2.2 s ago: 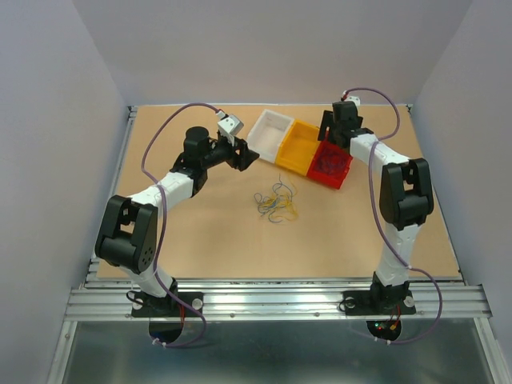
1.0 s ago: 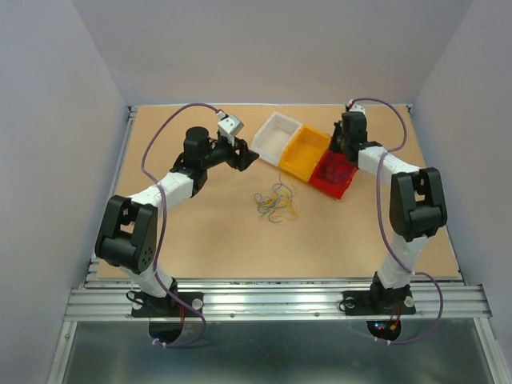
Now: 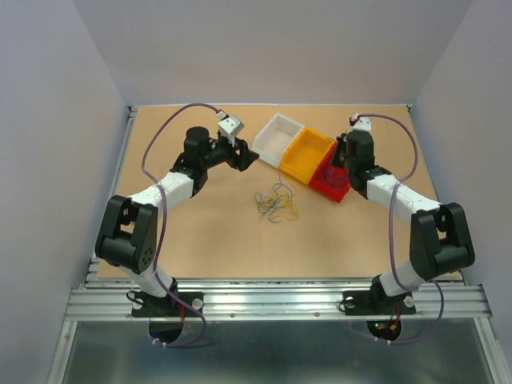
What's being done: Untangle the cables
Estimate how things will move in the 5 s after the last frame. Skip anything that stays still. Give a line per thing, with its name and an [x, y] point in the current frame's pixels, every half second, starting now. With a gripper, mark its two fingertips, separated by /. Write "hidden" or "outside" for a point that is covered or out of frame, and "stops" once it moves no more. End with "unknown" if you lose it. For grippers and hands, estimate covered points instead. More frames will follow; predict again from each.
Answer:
blue cable: [274, 197] [274, 197] [274, 197] [274, 197] [274, 197] [274, 197] [274, 197] [274, 197] [274, 201] [295, 227] [302, 240]
yellow cable: [278, 206] [278, 206] [278, 206] [278, 206] [278, 206] [278, 206] [278, 206] [278, 206] [278, 206] [294, 220] [298, 226]
yellow cable: [284, 207] [284, 207] [284, 207] [284, 207] [284, 207] [284, 207] [284, 207] [284, 207] [284, 207] [300, 219] [305, 226]
yellow cable: [278, 205] [278, 205] [278, 205] [278, 205] [278, 205] [278, 205] [278, 205] [278, 205] [278, 205] [296, 224] [302, 234]
robot's left gripper: [247, 144]/[259, 155] [248, 144]/[259, 155] [248, 145]/[260, 156] [248, 145]/[260, 156] [248, 145]/[260, 156] [249, 145]/[260, 156] [254, 147]/[266, 161] [258, 145]/[270, 162] [258, 145]/[270, 162] [271, 160]/[279, 182] [287, 179]/[288, 206]
robot's right gripper: [335, 152]/[335, 152] [339, 172]/[339, 172] [340, 168]/[340, 168] [337, 167]/[337, 167] [335, 165]/[338, 166] [333, 145]/[354, 151] [308, 176]/[326, 176] [286, 205]/[301, 200] [292, 210]/[292, 210] [307, 202]/[307, 202] [306, 203]/[306, 203]

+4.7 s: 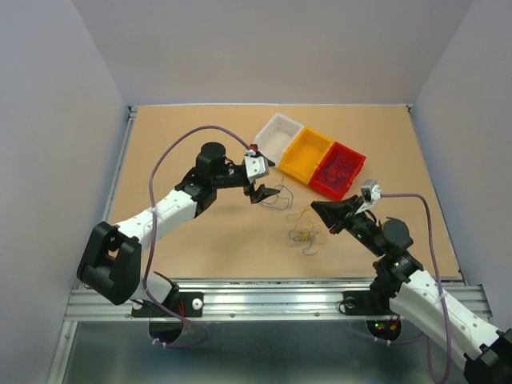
blue cable: [304, 239] [300, 241] [299, 242] [295, 237] [290, 231] [288, 231] [286, 230] [287, 230] [291, 230] [297, 234] [299, 235]
yellow cable: [302, 226] [295, 226] [292, 226] [285, 217] [276, 196] [270, 157] [257, 84] [267, 101] [259, 117] [271, 132] [277, 139]
yellow cable: [308, 225] [303, 227] [302, 227] [300, 228] [296, 229] [294, 228] [294, 228] [295, 227] [301, 221] [306, 222] [309, 223]
robot's left gripper: [276, 165]/[280, 191] [297, 194]/[295, 219] [302, 206]/[301, 220] [299, 199]/[299, 199] [290, 184]/[290, 184] [282, 129]/[282, 129] [271, 59]/[271, 59] [276, 61]/[276, 61] [276, 81]/[276, 81] [276, 110]/[276, 110] [291, 127]/[291, 127]
robot's right gripper: [310, 202]/[310, 202] [306, 202]/[306, 202] [304, 202]/[304, 202] [301, 201]/[307, 193] [282, 208]/[290, 197] [267, 208]/[274, 198] [265, 206]/[268, 201] [280, 201]/[283, 197] [297, 196]/[297, 196] [304, 199]/[304, 199] [308, 198]/[308, 198]

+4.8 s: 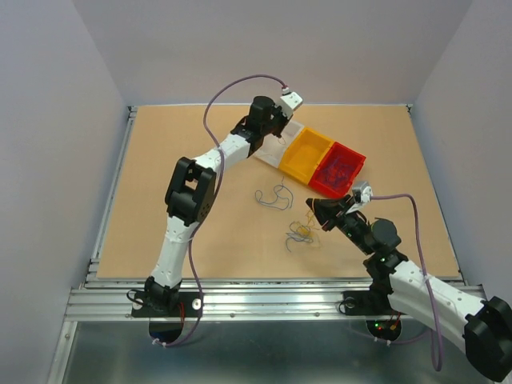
blue cable: [299, 235] [300, 235] [301, 235] [302, 235] [301, 233] [296, 215] [291, 203] [286, 199] [282, 196] [279, 193] [264, 169]
yellow cable: [308, 223] [309, 223] [311, 223] [311, 223] [310, 220] [304, 201] [299, 185] [295, 173] [294, 156] [306, 122] [289, 115]
yellow cable: [304, 232] [305, 232] [306, 232] [307, 232] [305, 229] [297, 214] [289, 202] [284, 194] [279, 187] [279, 187] [266, 168]
robot's left gripper: [287, 121]/[287, 121] [290, 116]/[290, 116] [291, 105]/[291, 105] [285, 136]/[285, 136] [277, 129]/[285, 139] [242, 116]/[257, 128] [257, 161]/[268, 180] [273, 178]/[276, 205] [282, 185]/[283, 194] [283, 191]/[283, 191] [272, 171]/[272, 171]
robot's right gripper: [306, 199]/[306, 199] [309, 197]/[309, 197] [311, 198]/[311, 198] [312, 198]/[312, 198] [313, 198]/[313, 198] [303, 179]/[303, 179] [294, 150]/[294, 150] [286, 142]/[286, 142] [281, 133]/[281, 133] [303, 84]/[303, 84] [293, 75]/[293, 75]

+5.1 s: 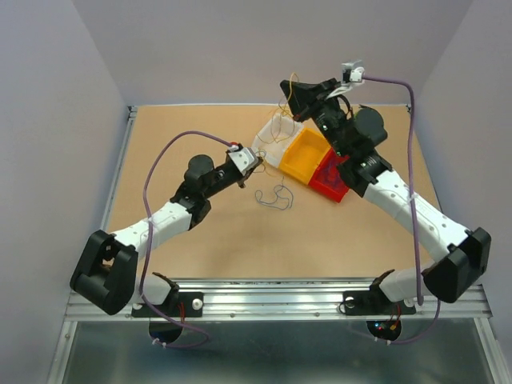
blue cable: [259, 162] [231, 155] [226, 149] stops
yellow cable: [283, 114] [268, 126] [282, 130] [280, 133] [278, 135] stops
yellow cable: [262, 162] [236, 150] [230, 142] stops
robot's left gripper: [261, 158]/[261, 158] [232, 144]/[232, 144] [225, 137]/[225, 137] stops
robot's right gripper: [282, 80]/[282, 80] [266, 99]/[266, 99] [289, 112]/[289, 112] [285, 117]/[287, 117] [283, 116]/[293, 117] [271, 108]/[281, 108] [270, 116]/[278, 115] [273, 114]/[278, 113] [274, 113]/[274, 113] [280, 116]/[280, 116] [267, 119]/[277, 117]

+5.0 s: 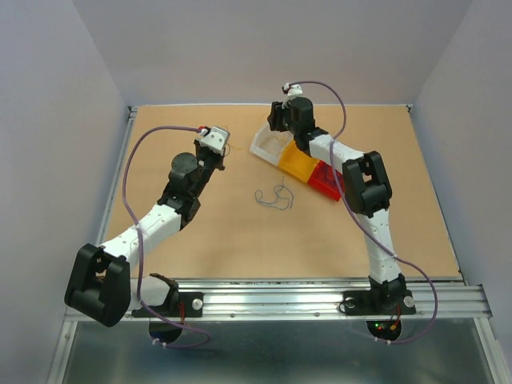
robot's right gripper: [267, 118]/[277, 116] [266, 116]/[274, 114] [267, 113]/[268, 113] [270, 117]/[270, 117] [271, 114]/[276, 113] [269, 124]/[278, 120] [271, 123]/[280, 119] [270, 121]/[278, 116] [265, 124]/[265, 124] [266, 127]/[266, 127] [274, 121]/[274, 121]

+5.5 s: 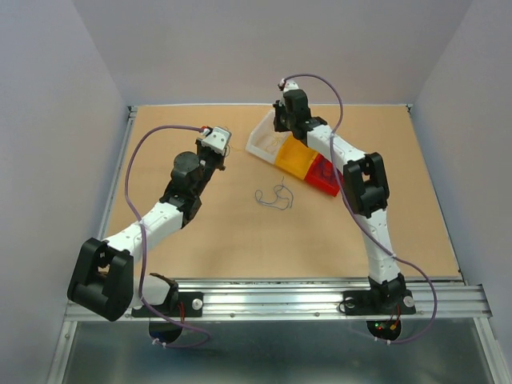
purple cable bundle: [332, 167] [332, 167] [332, 167] hidden [342, 162] [342, 162] [342, 162] [342, 162] [342, 162] hidden hidden
blue cable: [226, 149] [226, 149] [226, 149] [226, 149] [227, 149] [230, 153] [237, 156] [244, 159] [247, 159] [245, 150] [242, 142]
yellow cable: [230, 142] [230, 142] [230, 142] [231, 142] [232, 142] [235, 147] [241, 151] [245, 154] [235, 154] [202, 144] [168, 134]
robot's left gripper: [225, 138]/[225, 138] [225, 138]/[225, 138] [225, 137]/[225, 137] [225, 137]/[225, 137] [225, 137]/[225, 137] [229, 140]/[229, 140] [240, 148]/[240, 148] [244, 153]/[244, 153] [241, 151]/[241, 151] [190, 131]/[190, 131] [154, 132]/[154, 132]
robot's right gripper: [273, 123]/[273, 123] [270, 132]/[270, 132] [276, 135]/[276, 135] [276, 132]/[279, 134] [275, 120]/[282, 125] [264, 164]/[281, 161] [254, 178]/[262, 165] [249, 178]/[255, 165] [251, 170]/[251, 169] [261, 163]/[261, 163] [328, 145]/[328, 145]

